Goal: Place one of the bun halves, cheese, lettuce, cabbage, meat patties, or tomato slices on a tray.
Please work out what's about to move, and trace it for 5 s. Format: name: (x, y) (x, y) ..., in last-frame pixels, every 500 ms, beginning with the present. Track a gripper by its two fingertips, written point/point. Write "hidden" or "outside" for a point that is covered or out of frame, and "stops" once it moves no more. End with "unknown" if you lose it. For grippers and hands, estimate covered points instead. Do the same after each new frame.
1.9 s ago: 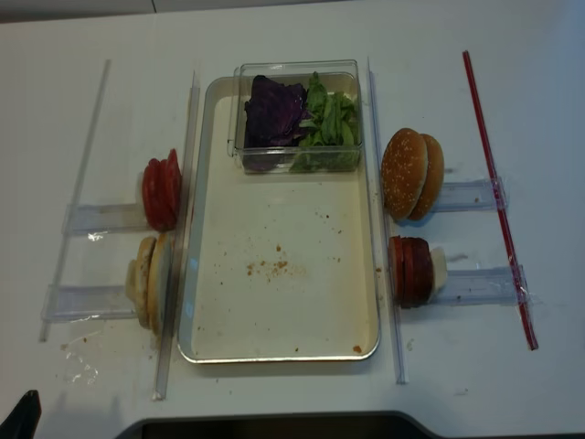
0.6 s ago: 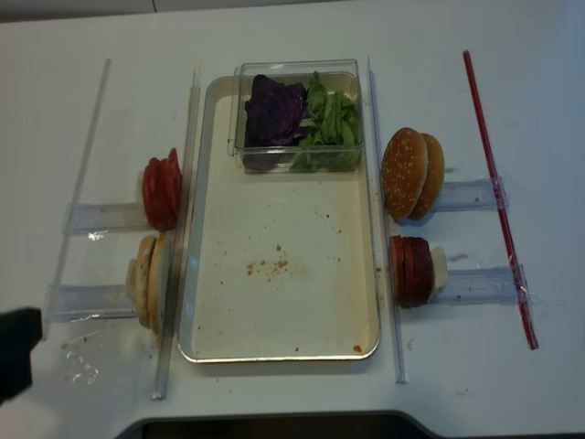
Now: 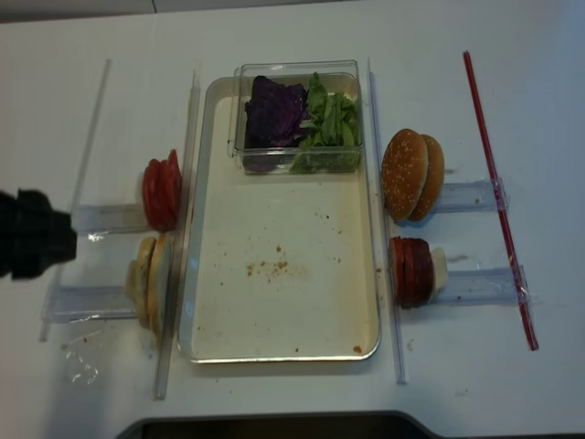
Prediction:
pale bottom bun half: (160, 284) (160, 284) (160, 284) (160, 284) (160, 285) (160, 288) (162, 291) (163, 289) (161, 285) (160, 280) (164, 266)
black robot gripper: (38, 249)/(71, 254) (77, 264)/(111, 270) (115, 279)/(152, 286) (148, 287)/(186, 293) (151, 275)/(193, 280) (149, 278)/(196, 283) (156, 277)/(180, 281) (159, 276)/(172, 279) (157, 273)/(170, 276) (155, 271)/(168, 274) (157, 257)/(169, 260)

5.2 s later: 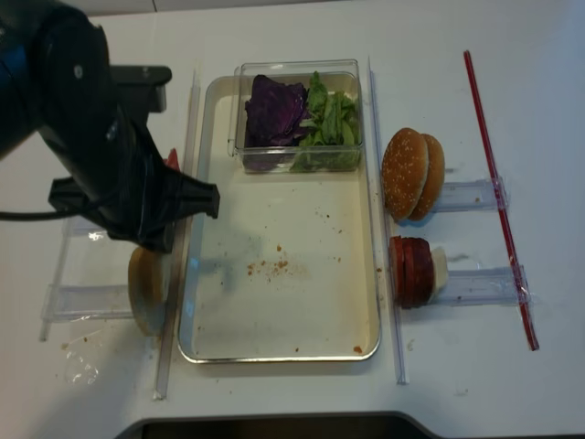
pale bottom bun half: (166, 260) (178, 247) (229, 248) (282, 258) (294, 256) (296, 251) (298, 246) (298, 253) (297, 260) stops
black robot gripper: (157, 251)/(169, 253) (170, 238)/(183, 240) (217, 240)/(230, 240) (265, 251)/(278, 250) (276, 249)/(288, 247) (277, 244)/(289, 241) (278, 239)/(289, 235) (264, 240)/(282, 232) (251, 240)/(275, 229) (242, 241)/(269, 233) (242, 221)/(272, 220)

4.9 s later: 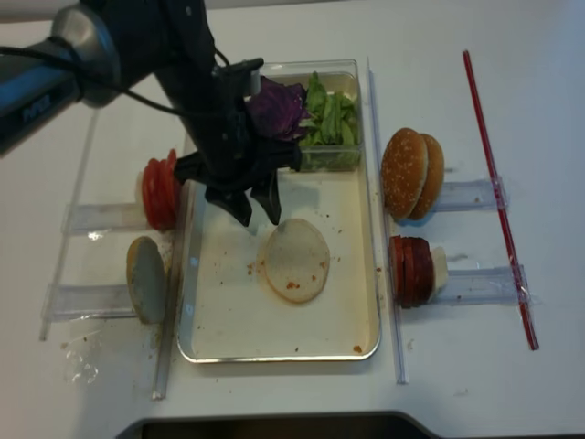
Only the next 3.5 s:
black robot gripper: (247, 226)/(276, 224) (216, 197)/(250, 202) (146, 235)/(180, 239) (77, 272)/(110, 277) (7, 309)/(40, 315) (0, 365)/(30, 377) (0, 388)/(32, 400) (1, 391)/(45, 406)

